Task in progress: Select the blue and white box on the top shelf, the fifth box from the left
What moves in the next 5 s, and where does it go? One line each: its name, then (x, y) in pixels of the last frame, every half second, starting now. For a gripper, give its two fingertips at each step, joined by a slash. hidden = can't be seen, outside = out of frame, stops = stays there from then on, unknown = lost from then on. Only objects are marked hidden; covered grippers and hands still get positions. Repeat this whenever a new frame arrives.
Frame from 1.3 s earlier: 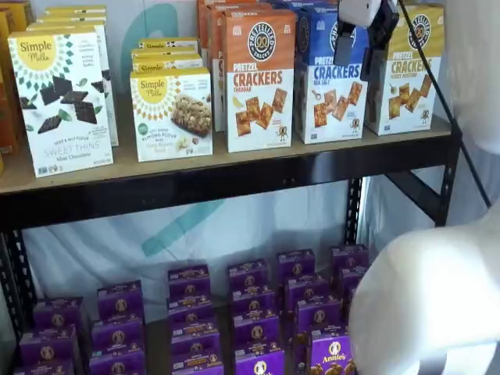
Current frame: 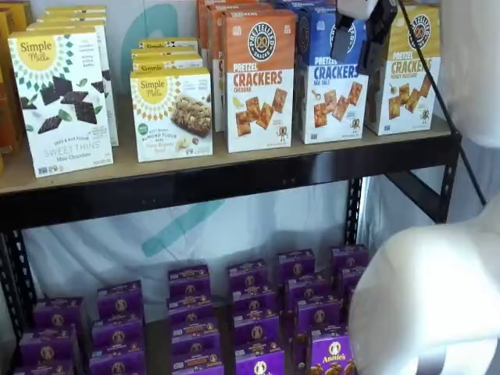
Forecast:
black two-finger gripper: (337, 59)/(362, 73) (335, 45)/(353, 55) (332, 30)/(344, 37) (330, 20)/(339, 25) (330, 18)/(337, 23) (330, 17)/(337, 22) (332, 18)/(338, 24) (333, 20)/(338, 27) stops

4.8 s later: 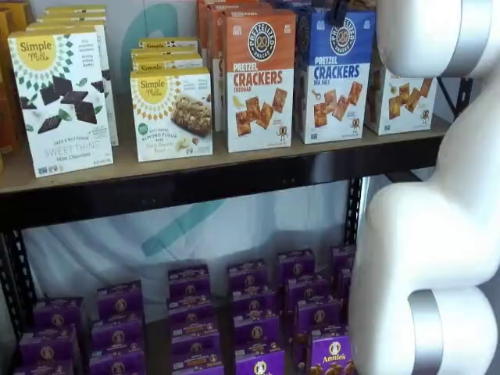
blue and white pretzel crackers box: (334, 74) (334, 74) (334, 74) (334, 74) (334, 74) (334, 75) (335, 75) (336, 75) (342, 76) (353, 77) (369, 88)
black two-finger gripper: (334, 19)/(338, 26) (335, 23)/(340, 31) (335, 28)/(341, 37) (335, 30)/(341, 39) (335, 29)/(341, 37) (336, 30)/(341, 35) (337, 30)/(340, 35) (338, 29)/(342, 35) (344, 29)/(348, 34) (355, 28)/(359, 34) (371, 37)/(376, 44)

